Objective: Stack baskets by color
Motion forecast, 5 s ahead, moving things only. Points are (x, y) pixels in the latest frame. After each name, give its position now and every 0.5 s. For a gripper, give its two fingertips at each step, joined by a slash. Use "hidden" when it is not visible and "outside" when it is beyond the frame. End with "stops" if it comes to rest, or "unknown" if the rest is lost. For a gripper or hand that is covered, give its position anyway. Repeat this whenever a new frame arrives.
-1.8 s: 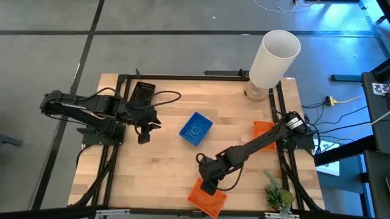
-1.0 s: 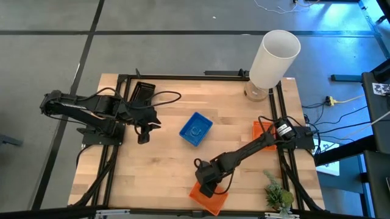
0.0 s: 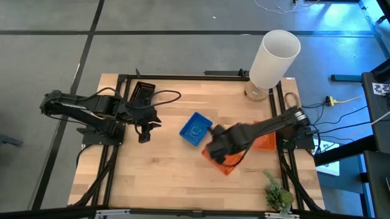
orange plastic basket: (222, 158) (252, 133) (259, 133) (262, 135) (260, 136) (264, 134) (263, 136) (258, 139) (255, 140) (253, 141) (252, 141)
orange plastic basket: (264, 136) (264, 136) (264, 136) (263, 136) (261, 137) (264, 136) (262, 137) (258, 140) (255, 141) (253, 141) (252, 141)
robot's left gripper: (162, 122)/(162, 125) (163, 117)/(163, 120) (165, 115)/(166, 118) (166, 111)/(167, 114) stops
robot's right gripper: (227, 144)/(227, 144) (261, 127)/(261, 127) (275, 128)/(275, 128) (272, 133)/(272, 133) (265, 135)/(265, 135) (275, 130)/(275, 130) (268, 136)/(268, 136) (266, 138)/(268, 138) (261, 136)/(266, 136) (261, 131)/(261, 131) (261, 134)/(261, 134)

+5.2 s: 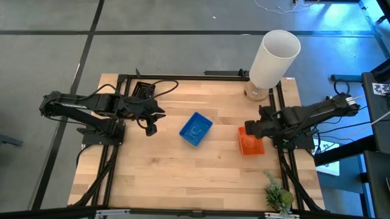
robot's left gripper: (166, 112)/(166, 115) (164, 116)/(165, 118) (149, 107)/(149, 107) (132, 105)/(132, 105) (128, 105)/(128, 105) (145, 113)/(145, 113) (155, 118)/(155, 118) stops
robot's right gripper: (257, 128)/(257, 128) (249, 107)/(249, 107) (269, 105)/(269, 105) (284, 115)/(284, 115) (285, 117)/(285, 117) (263, 129)/(263, 129) (250, 134)/(250, 134) (247, 130)/(247, 130) stops

